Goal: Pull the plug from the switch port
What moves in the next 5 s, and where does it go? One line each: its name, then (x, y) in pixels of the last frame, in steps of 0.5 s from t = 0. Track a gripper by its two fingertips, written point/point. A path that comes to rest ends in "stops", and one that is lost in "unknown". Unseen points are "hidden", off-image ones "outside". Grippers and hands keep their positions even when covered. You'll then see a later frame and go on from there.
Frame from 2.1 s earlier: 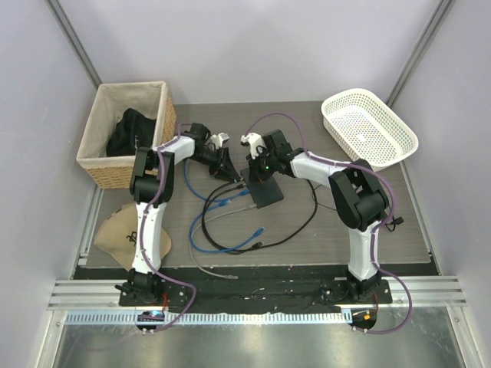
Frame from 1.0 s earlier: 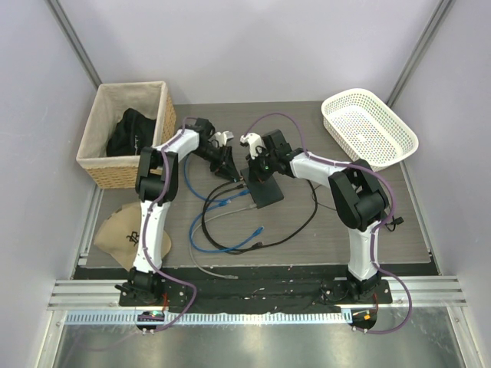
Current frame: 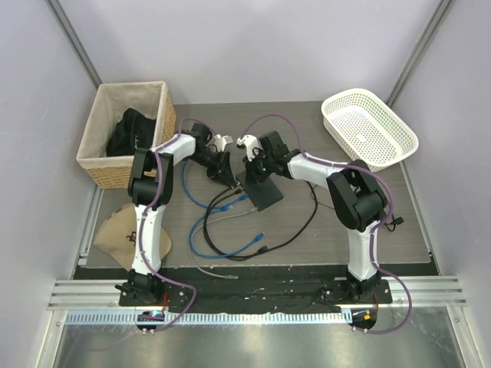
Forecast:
black network switch: (259, 190) (259, 190) (259, 190) (262, 190) (264, 189) (265, 189) (266, 197) (268, 200) stops
long black cable: (261, 213) (261, 213) (261, 213) (263, 213) (265, 213) (265, 213) (270, 220) (273, 223) stops
short black cable: (234, 226) (234, 226) (234, 226) (236, 227) (241, 226) (242, 228) (247, 235) (251, 238) stops
blue ethernet cable: (225, 232) (225, 233) (225, 233) (227, 233) (231, 233) (232, 235) (232, 244) (232, 247) stops
blue ethernet cable: (212, 184) (212, 185) (212, 185) (213, 184) (216, 184) (216, 185) (216, 195) stops
robot's left gripper: (233, 186)/(235, 186) (231, 186)/(233, 185) (230, 190)/(237, 185) (234, 189)/(239, 184) (240, 187)/(240, 187) (239, 189)/(239, 189) (237, 203)/(243, 199) (241, 200)/(247, 193) (243, 196)/(243, 196) (243, 195)/(243, 195) (239, 194)/(245, 188)
robot's right gripper: (248, 181)/(248, 181) (247, 181)/(247, 181) (247, 181)/(247, 181) (247, 181)/(247, 181) (247, 180)/(247, 180) (249, 182)/(249, 182) (260, 198)/(260, 198) (263, 203)/(263, 203) (263, 202)/(269, 196) (262, 203)/(278, 190) (258, 206)/(272, 194)

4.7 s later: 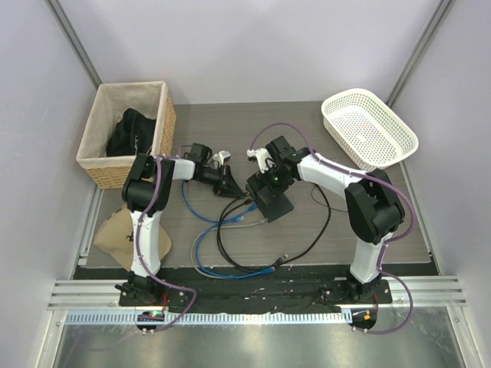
long black cable: (275, 222) (275, 222) (275, 222) (275, 222) (275, 222) (275, 222) (275, 223) (274, 224) (275, 204) (276, 197) (281, 190)
robot's left gripper: (243, 196)/(243, 195) (235, 188)/(242, 185) (240, 188)/(246, 185) (246, 194)/(250, 193) (247, 194)/(248, 194) (248, 194)/(248, 194) (246, 195)/(246, 195) (240, 202)/(240, 202) (235, 154)/(235, 154) (241, 148)/(241, 148) (234, 146)/(240, 138)
robot's right gripper: (259, 206)/(275, 193) (259, 204)/(270, 195) (258, 203)/(267, 194) (258, 203)/(267, 194) (258, 203)/(267, 194) (258, 203)/(267, 195) (257, 204)/(266, 195) (257, 204)/(266, 195) (250, 181)/(261, 171) (228, 189)/(237, 183) (224, 192)/(224, 192)

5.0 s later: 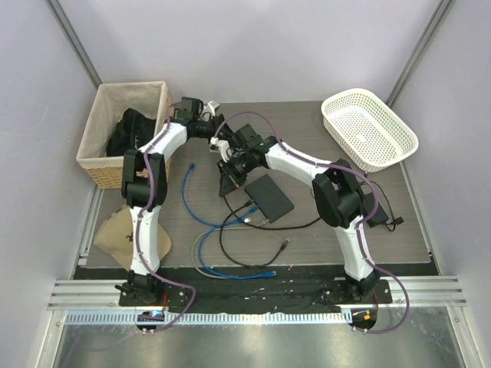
long black cable: (278, 192) (311, 172) (327, 181) (326, 185) stops
robot's left gripper: (238, 146)/(241, 142) (220, 145)/(227, 134) (221, 151)/(229, 141) (223, 174)/(231, 167) (234, 196)/(243, 192) (237, 199)/(246, 196) (247, 204)/(254, 201) (247, 204)/(253, 202) (248, 203)/(254, 202) (246, 205)/(252, 198) (254, 203)/(258, 198)
robot's right gripper: (221, 194)/(221, 194) (263, 143)/(263, 143) (319, 192)/(319, 192) (308, 179)/(322, 169) (266, 189)/(268, 187) (262, 195)/(262, 195) stops

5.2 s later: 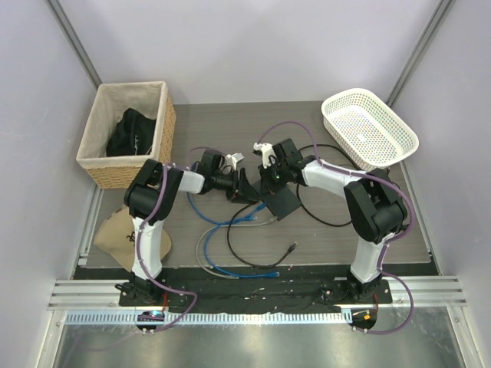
black network switch: (277, 196) (278, 196) (278, 195) (278, 195) (278, 196) (274, 195) (263, 192) stops
short black cable: (259, 235) (260, 234) (260, 233) (260, 233) (261, 232) (259, 230) (249, 227) stops
blue ethernet cable: (223, 195) (224, 194) (225, 194) (225, 194) (224, 194) (221, 193) (213, 191) stops
grey ethernet cable: (232, 248) (232, 248) (232, 248) (232, 248) (231, 248) (228, 247) (222, 245) stops
robot's left gripper: (255, 202)/(259, 199) (255, 193)/(259, 191) (249, 203)/(249, 203) (232, 205)/(232, 205) (243, 202)/(248, 201) (243, 205)/(243, 205) (234, 197)/(241, 194) (241, 195)/(247, 191) (244, 196)/(248, 194) stops
robot's right gripper: (262, 192)/(262, 192) (272, 195)/(283, 189) (283, 206)/(296, 200) (280, 204)/(294, 199) (277, 199)/(291, 194) (276, 197)/(290, 192) (271, 191)/(278, 188) (266, 198)/(267, 198) stops

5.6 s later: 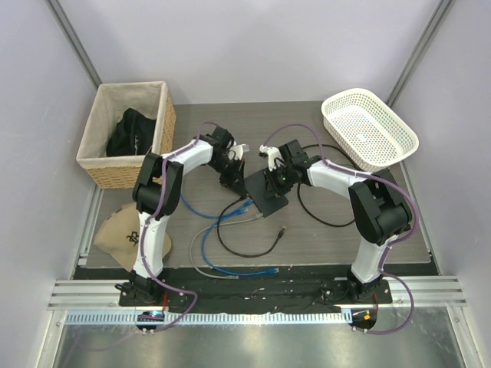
short black cable: (249, 227) (249, 227) (249, 231) (249, 233) (249, 233) (252, 221) (261, 201) (323, 189) (338, 195) stops
robot's left gripper: (245, 196)/(246, 196) (245, 195)/(246, 195) (242, 198)/(242, 198) (231, 195)/(237, 194) (228, 203)/(235, 202) (228, 211)/(228, 211) (246, 175)/(246, 175) (317, 165)/(317, 164) (312, 185)/(326, 180) (249, 142)/(270, 148) (221, 189)/(238, 193)
robot's right gripper: (266, 198)/(267, 197) (265, 198)/(267, 197) (263, 198)/(264, 197) (263, 198)/(264, 197) (263, 198)/(264, 197) (262, 198)/(264, 197) (313, 140)/(316, 139) (379, 129)/(385, 130) (377, 143)/(384, 144) (357, 146)/(366, 147) (276, 182)/(282, 178)

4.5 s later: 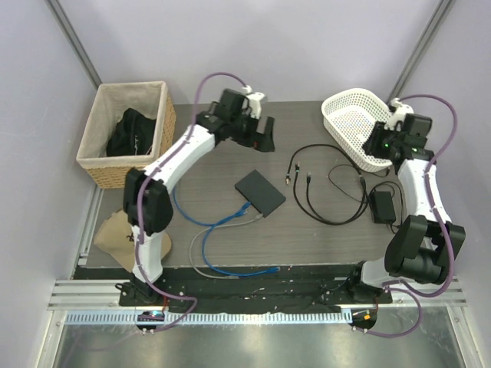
blue ethernet cable: (238, 245) (238, 245) (238, 245) (238, 245) (238, 245) (238, 244) (239, 206) (273, 195) (300, 192) (327, 188) (330, 188)
robot's left gripper: (253, 142)/(274, 149) (221, 188)/(238, 192) (236, 200)/(246, 200) (217, 202)/(225, 208) (223, 211)/(229, 215) (225, 217)/(228, 219) (235, 179)/(235, 179) (272, 160)/(272, 160) (303, 143)/(315, 139) (229, 135)/(250, 136) (224, 191)/(238, 192)
robot's right gripper: (362, 146)/(370, 147) (279, 178)/(285, 175) (264, 189)/(267, 186) (266, 193)/(269, 190) (266, 193)/(269, 190) (267, 192)/(270, 189) (284, 184)/(287, 182) (331, 156)/(335, 156) (363, 124)/(370, 124) (291, 156)/(298, 152) (262, 190)/(264, 187)

